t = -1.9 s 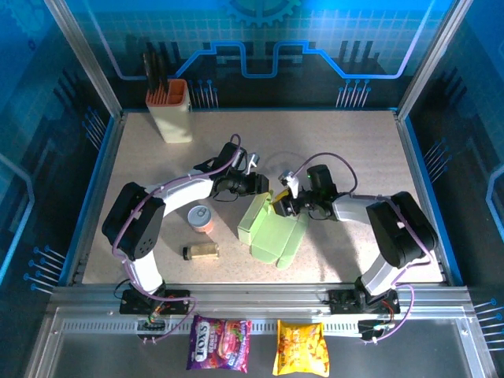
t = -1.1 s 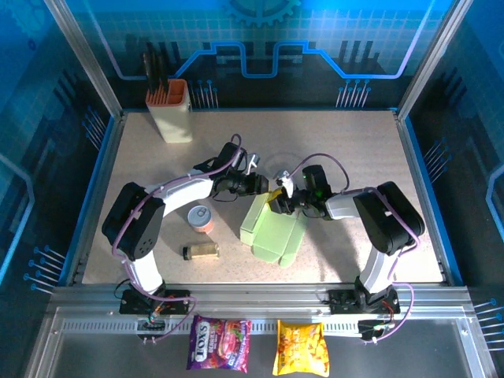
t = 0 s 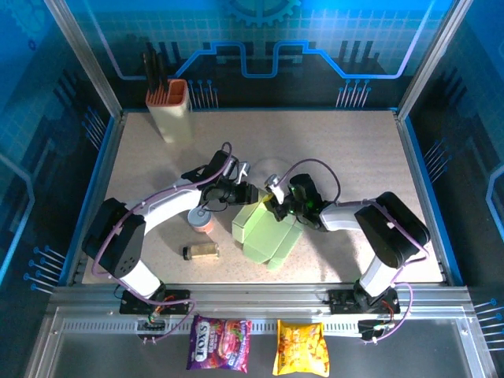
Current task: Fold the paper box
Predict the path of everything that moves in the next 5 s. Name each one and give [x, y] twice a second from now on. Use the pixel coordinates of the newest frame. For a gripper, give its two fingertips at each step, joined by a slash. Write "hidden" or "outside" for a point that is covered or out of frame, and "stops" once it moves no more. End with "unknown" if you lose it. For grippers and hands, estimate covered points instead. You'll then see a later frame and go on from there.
robot's left gripper: [250, 199]/[258, 199] [250, 200]/[258, 199] [251, 201]/[258, 200] [252, 198]/[259, 197] [248, 201]/[259, 201] [245, 188]/[265, 190] [254, 193]/[275, 199] [254, 199]/[271, 205] [257, 199]/[267, 203] [254, 197]/[271, 204] [256, 200]/[272, 207]
robot's right gripper: [265, 201]/[265, 200] [265, 204]/[267, 203] [261, 208]/[265, 205] [263, 203]/[264, 202] [259, 210]/[267, 204] [277, 206]/[290, 198] [303, 194]/[318, 188] [304, 199]/[320, 193] stops

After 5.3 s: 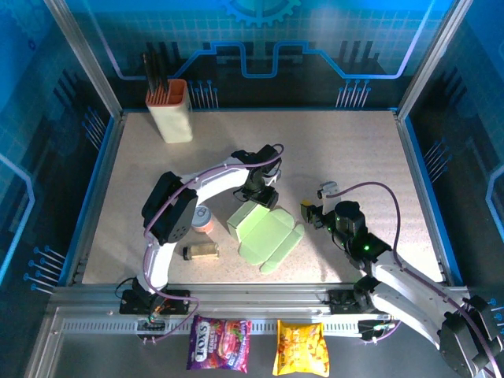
light green paper box: [265, 234] [268, 233] [260, 211] [263, 207] [271, 205] [280, 202] [272, 206] [267, 207] stops
robot's left gripper: [258, 200]/[270, 206] [259, 200]/[268, 204] [243, 183]/[253, 183] [245, 183]/[254, 181] [243, 182]/[257, 179] [227, 182]/[244, 178] [224, 185]/[239, 184] [211, 189]/[227, 188] [212, 184]/[227, 182] [217, 179]/[231, 177] [214, 179]/[229, 177]
robot's right gripper: [304, 201]/[320, 195] [305, 204]/[320, 199] [297, 208]/[313, 205] [287, 214]/[293, 214] [291, 210]/[291, 210] [300, 202]/[301, 201] [290, 194]/[290, 194] [278, 193]/[278, 187] [278, 200]/[278, 186] [256, 239]/[256, 226] [251, 242]/[253, 228]

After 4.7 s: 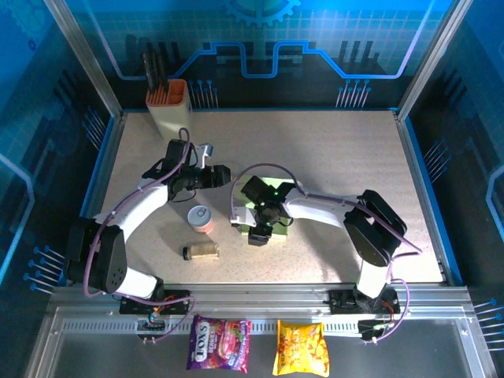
robot's left gripper: [215, 178]/[230, 176] [214, 179]/[229, 177] [213, 180]/[228, 178] [213, 181]/[228, 178] [208, 175]/[224, 175] [215, 172]/[229, 176] [226, 182]/[240, 191] [234, 181]/[245, 187] [238, 186]/[244, 190] stops
robot's right gripper: [252, 241]/[253, 227] [251, 239]/[253, 229] [251, 237]/[252, 234] [250, 236]/[250, 234] [248, 232]/[250, 222] [273, 199]/[279, 190] [300, 199]/[312, 193] [292, 200]/[303, 195] [294, 195]/[299, 193] stops

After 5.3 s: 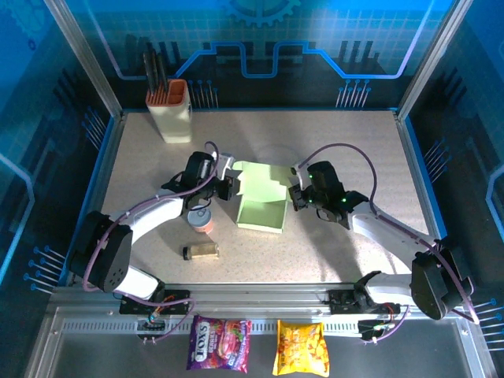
light green paper box: [263, 197] [265, 187] [266, 177] [267, 172] [268, 166] [265, 162] [264, 168] [264, 174] [264, 177] stops
robot's left gripper: [237, 184]/[240, 184] [241, 173]/[246, 174] [243, 162]/[249, 163] [243, 158]/[250, 159] [240, 163]/[246, 164] [233, 153]/[245, 154] [229, 150]/[242, 155] [237, 153]/[239, 155] [237, 156]/[241, 158] [237, 162]/[240, 164] [237, 165]/[239, 166]
robot's right gripper: [292, 189]/[292, 189] [291, 179]/[291, 179] [290, 168]/[291, 168] [291, 164]/[291, 164] [293, 163]/[293, 163] [290, 168]/[290, 168] [291, 166]/[291, 166] [291, 172]/[291, 172] stops

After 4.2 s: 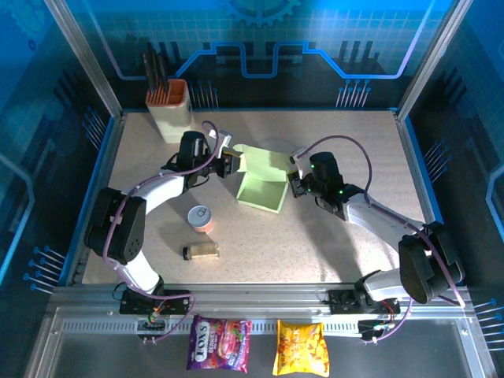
light green paper box: [264, 178] [266, 178] [268, 178] [269, 175] [270, 171] [270, 168] [270, 170] [272, 176] [272, 180] stops
robot's left gripper: [237, 158]/[241, 160] [236, 164]/[241, 166] [241, 166]/[242, 167] [245, 160]/[248, 161] [248, 158]/[252, 159] [249, 157]/[250, 157] [250, 158]/[259, 159] [251, 166]/[259, 168] [251, 174]/[259, 175] [253, 168]/[260, 170] [252, 170]/[260, 171]
robot's right gripper: [291, 174]/[291, 174] [291, 175]/[291, 175] [293, 173]/[294, 173] [294, 167]/[295, 167] [295, 164]/[295, 164] [294, 162]/[294, 162] [294, 163]/[294, 163] [294, 168]/[294, 168] [295, 174]/[295, 174] stops

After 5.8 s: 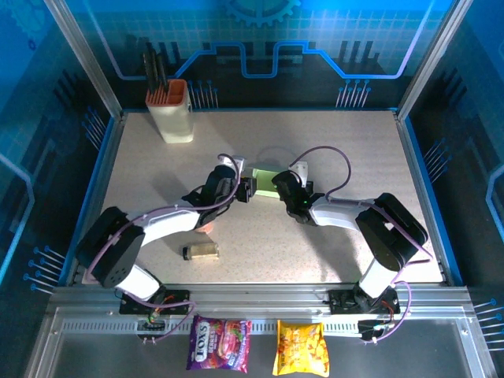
light green paper box: [272, 184] [265, 184] [260, 184] [259, 185] [259, 187] [259, 187] [259, 187] [260, 187] [262, 194] [266, 213] [266, 217]
robot's left gripper: [245, 178]/[254, 180] [240, 158]/[251, 160] [248, 167]/[257, 168] [248, 179]/[257, 179] [247, 189]/[255, 189] [247, 187]/[255, 187] [234, 182]/[246, 180] [237, 192]/[247, 191] [240, 196]/[247, 195] [242, 220]/[251, 219] [234, 207]/[247, 208]
robot's right gripper: [296, 181]/[297, 181] [290, 182]/[290, 182] [283, 183]/[284, 183] [283, 190]/[288, 189] [293, 199]/[302, 198] [286, 189]/[295, 187] [278, 185]/[290, 184] [276, 187]/[285, 187] [279, 192]/[284, 192] [284, 215]/[290, 214] [285, 209]/[296, 206]

